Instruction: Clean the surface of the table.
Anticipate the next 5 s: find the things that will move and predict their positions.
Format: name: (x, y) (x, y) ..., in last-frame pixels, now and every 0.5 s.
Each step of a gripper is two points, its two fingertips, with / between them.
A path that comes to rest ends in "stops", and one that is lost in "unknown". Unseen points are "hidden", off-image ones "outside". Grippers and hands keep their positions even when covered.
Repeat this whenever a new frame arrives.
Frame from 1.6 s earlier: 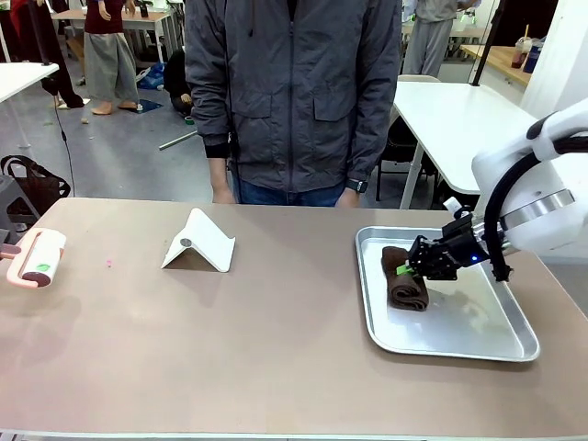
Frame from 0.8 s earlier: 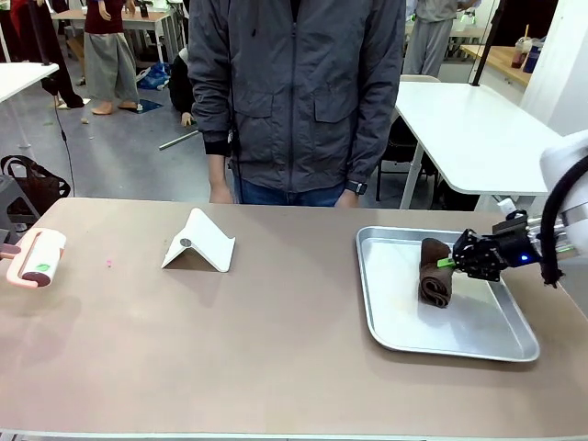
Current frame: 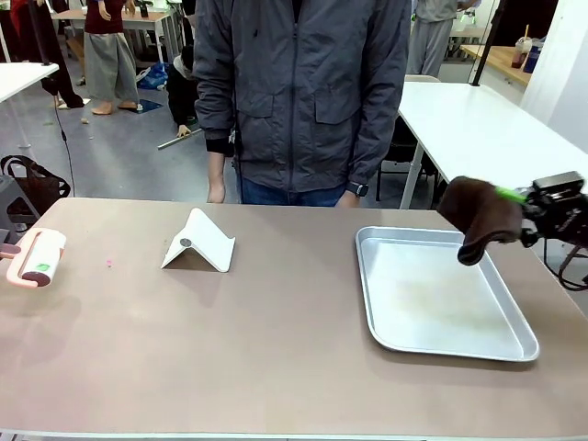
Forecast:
brown towel: (479, 216) (502, 221) (526, 227) (531, 228) (531, 228) (516, 227) (433, 222) (347, 228) (307, 244) (312, 246) (311, 255)
pink lint roller with black handle: (18, 255) (18, 255) (18, 255) (18, 255) (18, 255) (23, 251) (71, 228) (127, 199) (158, 195) (155, 194) (179, 204)
robot's left gripper: outside outside outside outside outside outside (40, 215)/(38, 221) (98, 174)/(95, 181) (133, 176)/(130, 184) (132, 175)/(128, 183) (161, 181)/(155, 187)
robot's right gripper: (488, 200)/(491, 195) (547, 202)/(552, 197) (547, 208)/(552, 202) (548, 207)/(552, 202) (548, 207)/(552, 202) (533, 208)/(537, 203) (449, 201)/(452, 196) (350, 213)/(351, 209) (310, 228)/(310, 224) (313, 229)/(313, 225) (313, 239)/(313, 235)

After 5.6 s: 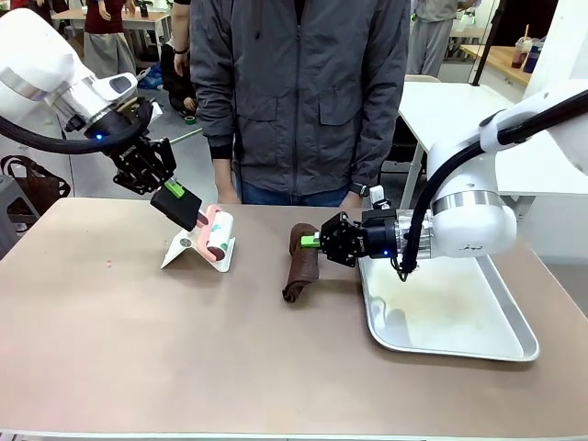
brown towel: (302, 262) (301, 263) (301, 264) (303, 266) (304, 268) (313, 268) (329, 267) (333, 270) (337, 273) stops
pink lint roller with black handle: (197, 220) (204, 226) stops
robot's left gripper: (182, 198)/(175, 203) (192, 203)/(184, 207) (198, 202)/(191, 206) (198, 206)/(190, 209) (201, 204)/(183, 212) (191, 192)/(157, 208) (156, 190)/(121, 208) (127, 185)/(96, 209) (101, 189)/(76, 218) (77, 181)/(71, 220) (81, 160)/(87, 203)
robot's right gripper: (302, 247)/(301, 243) (300, 249)/(299, 246) (303, 251)/(301, 248) (305, 253)/(304, 250) (306, 258)/(301, 248) (316, 257)/(304, 235) (337, 246)/(310, 231) (339, 223)/(312, 203) (348, 239)/(336, 204) (411, 243)/(426, 195) (423, 240)/(439, 194)

